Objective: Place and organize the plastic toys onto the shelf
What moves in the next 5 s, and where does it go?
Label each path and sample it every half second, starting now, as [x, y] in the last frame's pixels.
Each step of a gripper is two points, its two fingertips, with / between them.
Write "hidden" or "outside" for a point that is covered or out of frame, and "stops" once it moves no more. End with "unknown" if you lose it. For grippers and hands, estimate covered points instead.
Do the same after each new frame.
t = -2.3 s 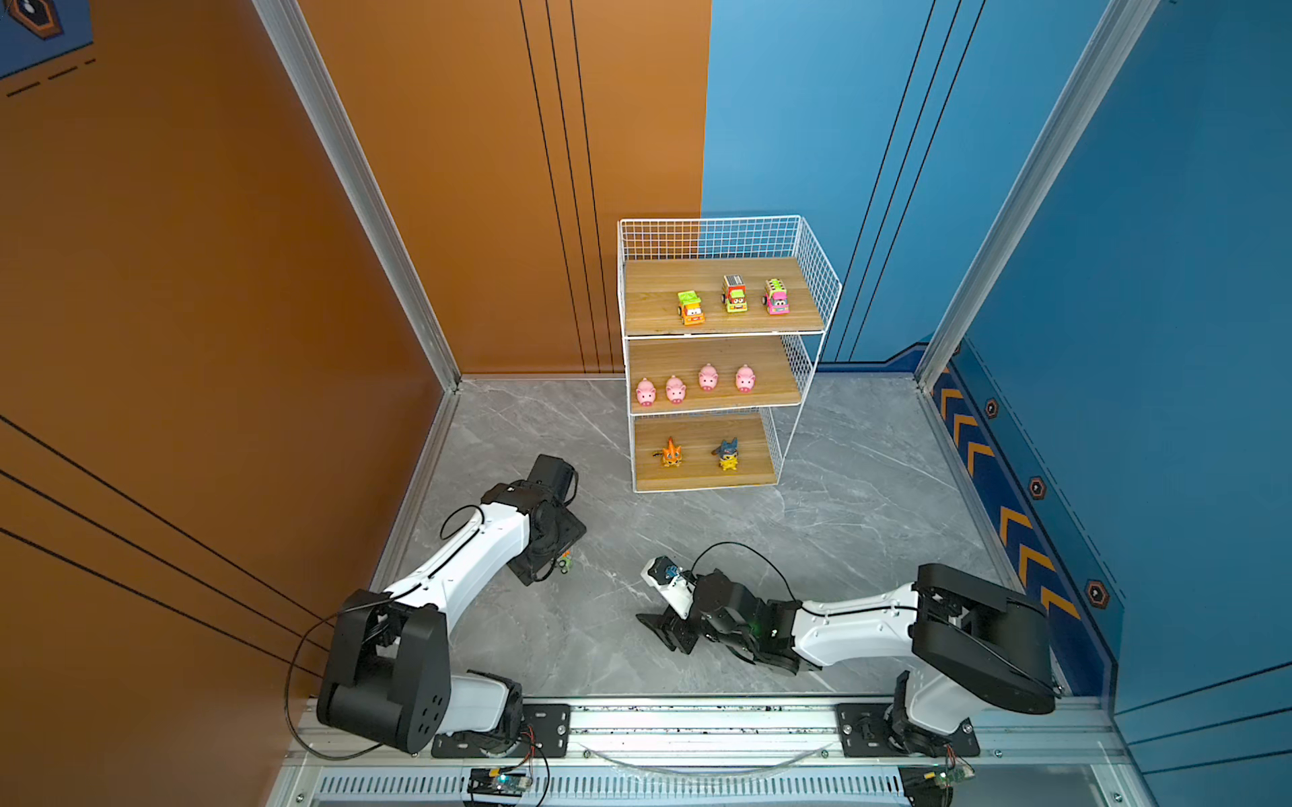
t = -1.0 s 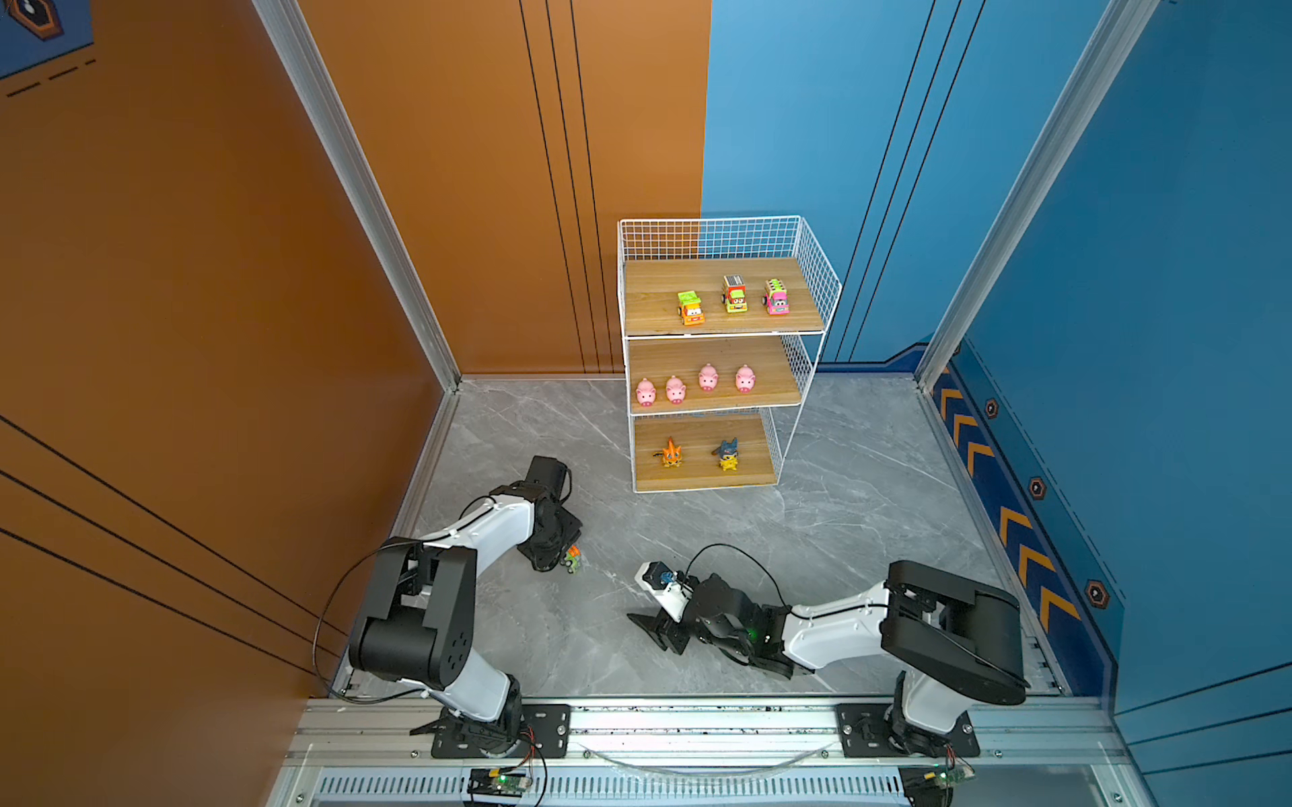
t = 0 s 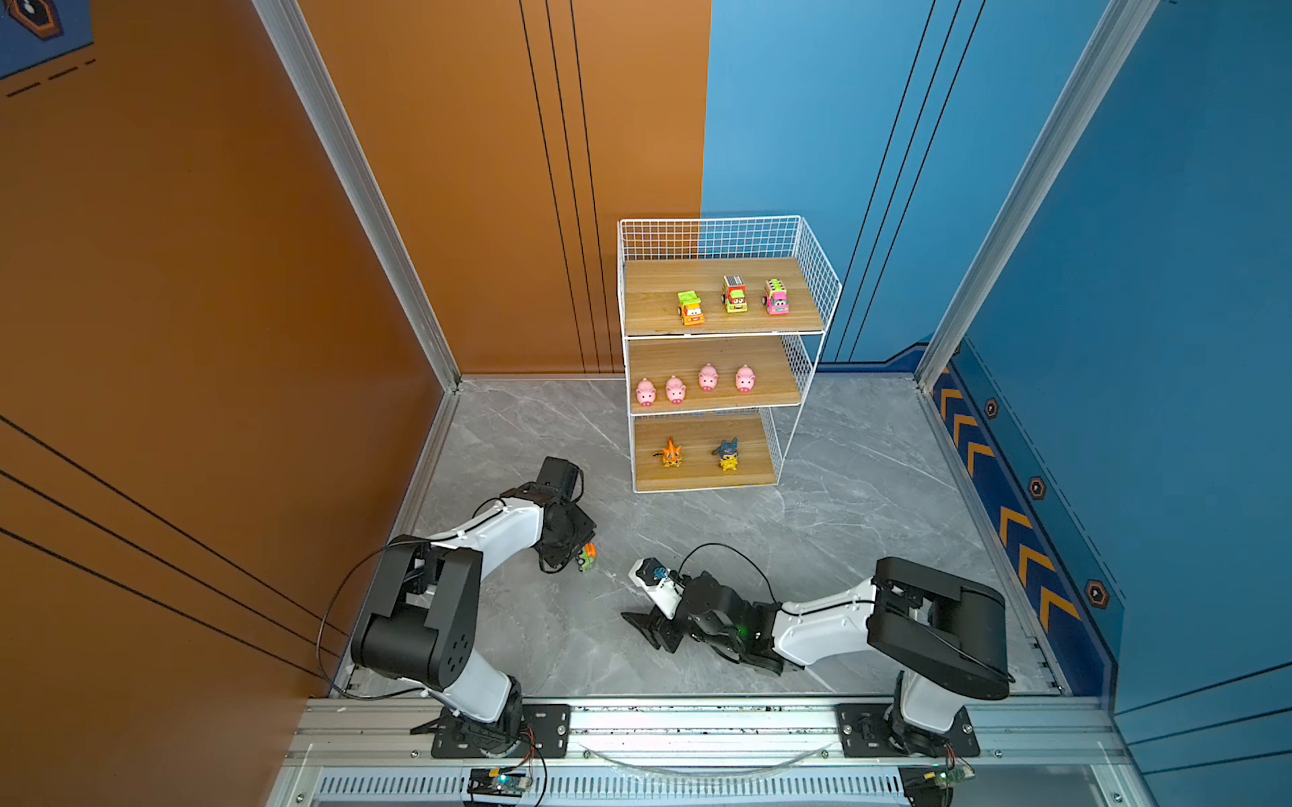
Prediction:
green and orange toy truck: [587, 555] [588, 556] [589, 557] [594, 557] [605, 553] [614, 547] [619, 542] [621, 541] [621, 541] [623, 564] [624, 584]
left gripper: [575, 561]/[595, 539] [576, 562]/[602, 541] [573, 565]/[612, 545] [577, 562]/[612, 546] [591, 558]/[617, 541] [604, 553]/[621, 535] [609, 550]/[623, 530] [609, 546]/[623, 527] [608, 542]/[622, 525] [591, 510]/[584, 491] [576, 477]/[556, 454]
right gripper: [620, 613]/[648, 601] [619, 606]/[650, 592] [628, 599]/[660, 585] [629, 597]/[660, 583] [628, 577]/[656, 565] [622, 556]/[648, 546] [613, 548]/[636, 538] [612, 546]/[634, 537] [612, 545]/[634, 538] [613, 569]/[634, 559] [612, 590]/[634, 578]

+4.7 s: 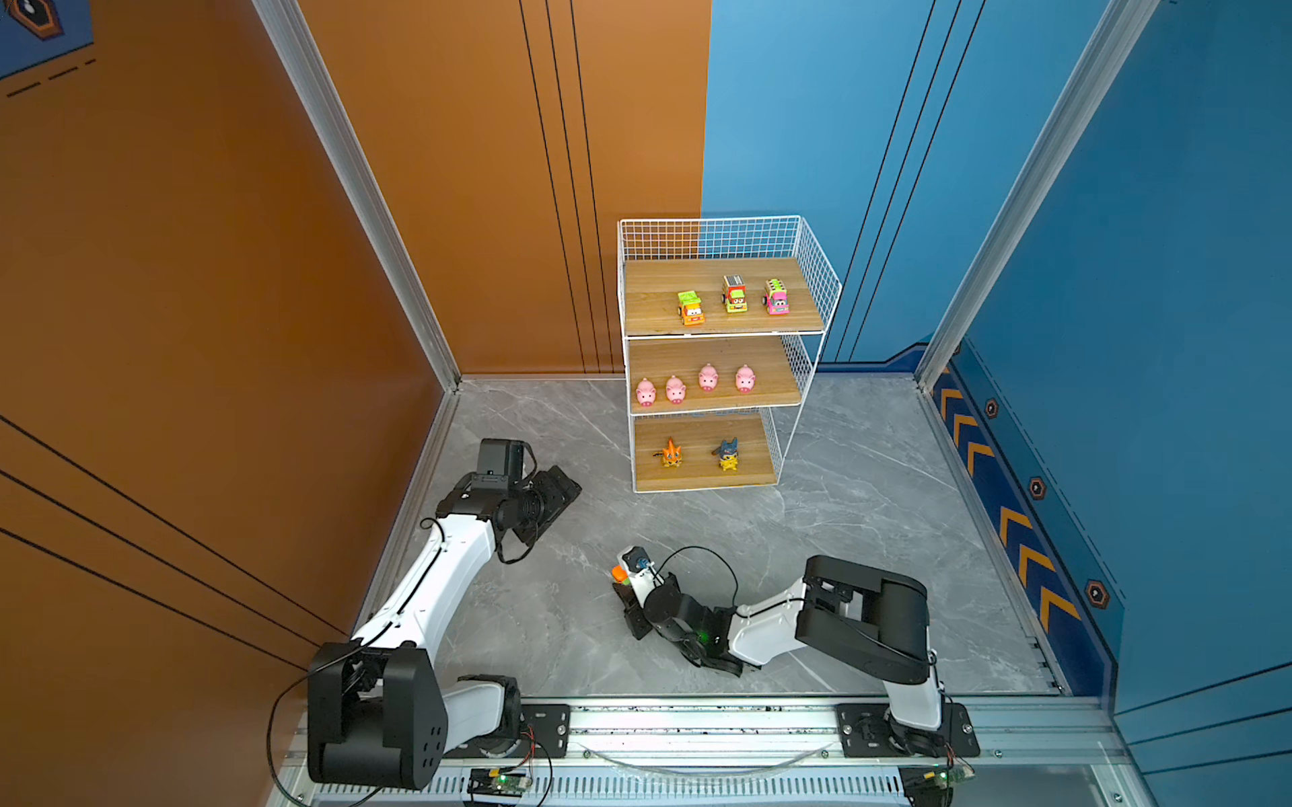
green and orange toy truck: [624, 579] [624, 587] [625, 585] [626, 583] [625, 582] [624, 581] [625, 579] [633, 525] [664, 425] [669, 345] [647, 318]
left gripper: [579, 490]/[559, 468] [573, 468]/[553, 444] [578, 470]/[556, 446] [583, 472]/[559, 448] [585, 474]/[560, 450] [586, 476]/[561, 452] [587, 476]/[561, 452] [587, 476]/[561, 452] [592, 475]/[566, 450] [600, 477]/[575, 453] [606, 480]/[581, 454]
right gripper: [614, 585]/[634, 573] [612, 593]/[634, 581] [612, 592]/[635, 579] [612, 591]/[636, 577] [609, 589]/[635, 576] [609, 587]/[634, 575] [612, 583]/[635, 573] [619, 529]/[644, 519] [648, 428]/[676, 421] [651, 347]/[681, 343] [632, 322]/[661, 318]

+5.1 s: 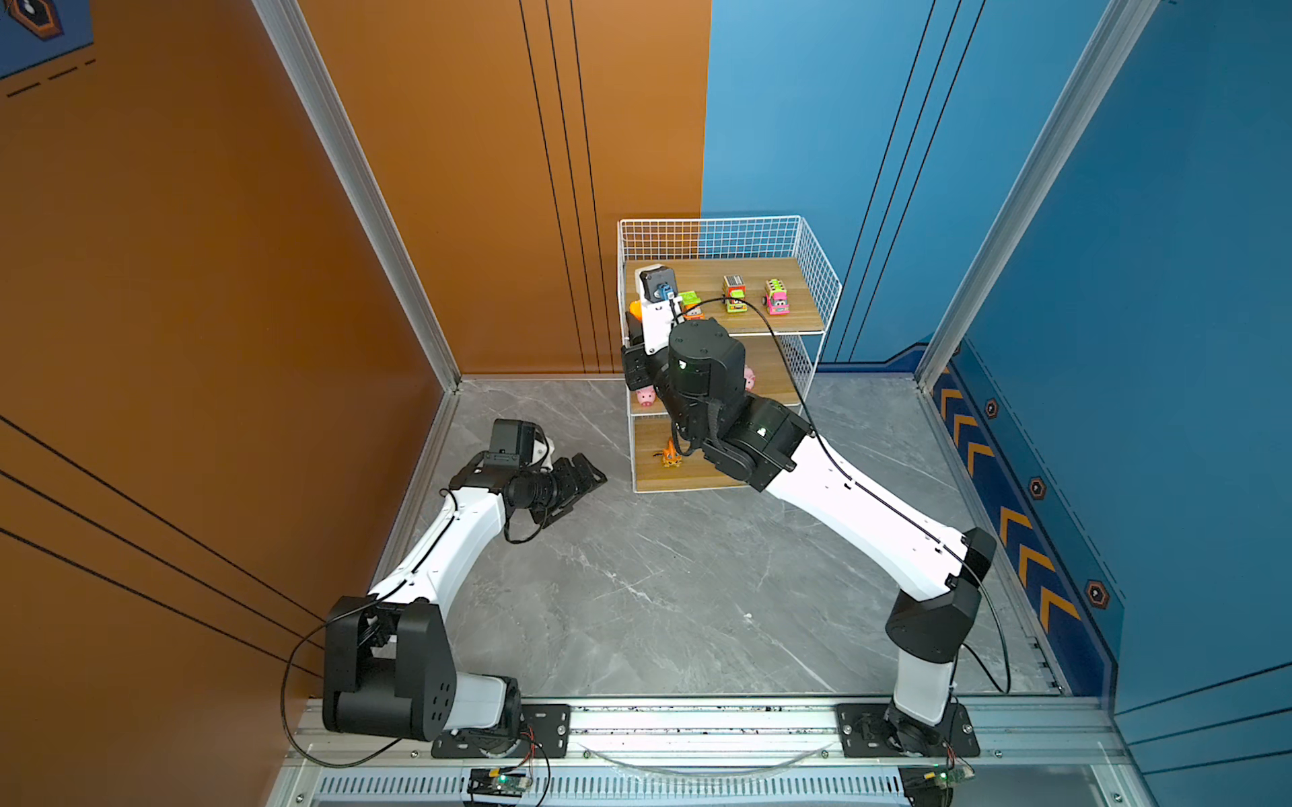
left gripper: [608, 480]/[581, 454] [606, 472]/[579, 448] [600, 468]/[573, 448] [598, 466]/[571, 446] [598, 464]/[571, 444] [598, 464]/[571, 444] [598, 464]/[571, 444] [598, 464]/[571, 444] [598, 464]/[571, 444] [591, 464]/[566, 445] [565, 470]/[538, 460]
right gripper: [628, 319]/[656, 315] [632, 309]/[660, 305] [634, 303]/[662, 301] [634, 305]/[662, 303] [634, 307]/[662, 305] [636, 303]/[664, 303] [633, 300]/[667, 300] [631, 294]/[671, 294] [634, 277]/[687, 278] [694, 293]/[755, 295] [815, 394]/[865, 400]

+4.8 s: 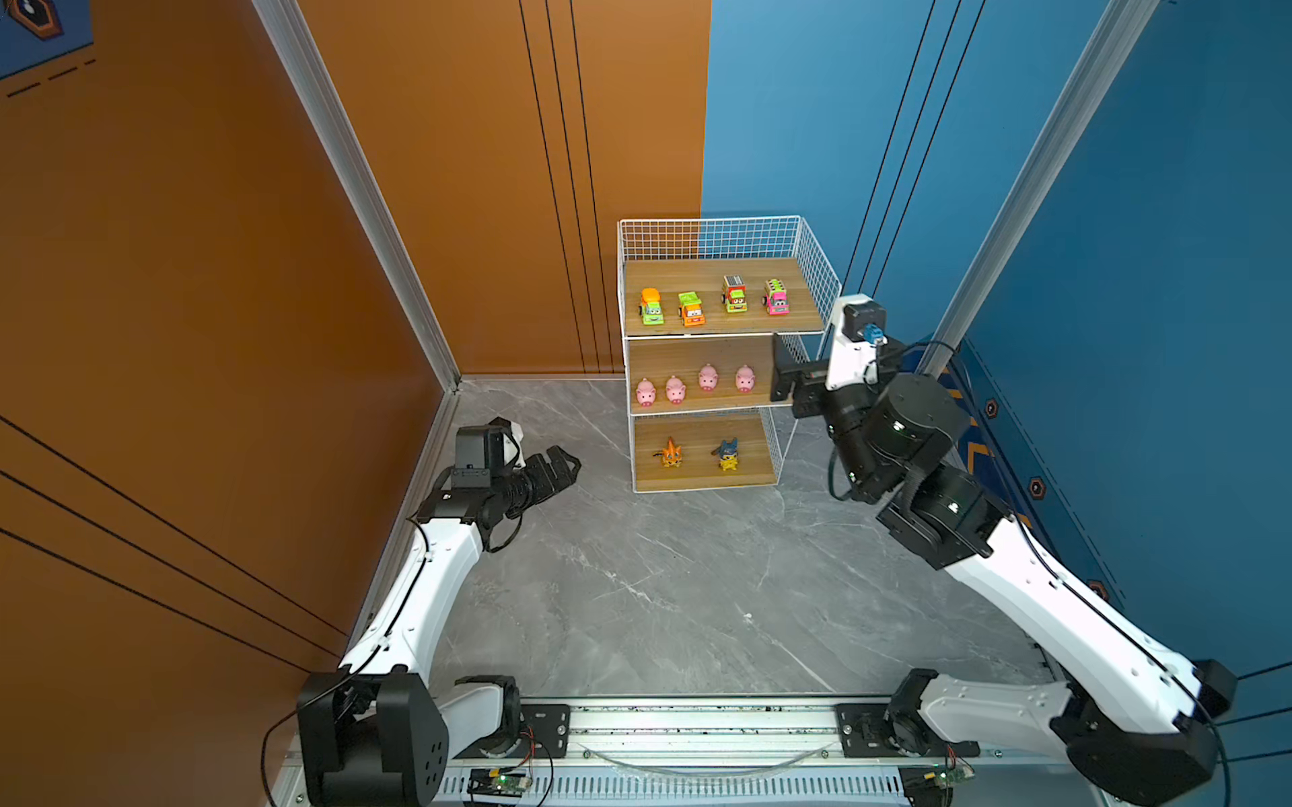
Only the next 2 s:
left gripper: [581, 464]/[557, 446] [541, 480]/[509, 480] [550, 490]/[497, 493] [553, 484]/[490, 492] [551, 480]/[489, 486]
right gripper: [777, 335]/[834, 337] [872, 482]/[913, 494] [845, 493]/[890, 499] [840, 478]/[893, 486] [840, 474]/[896, 482]

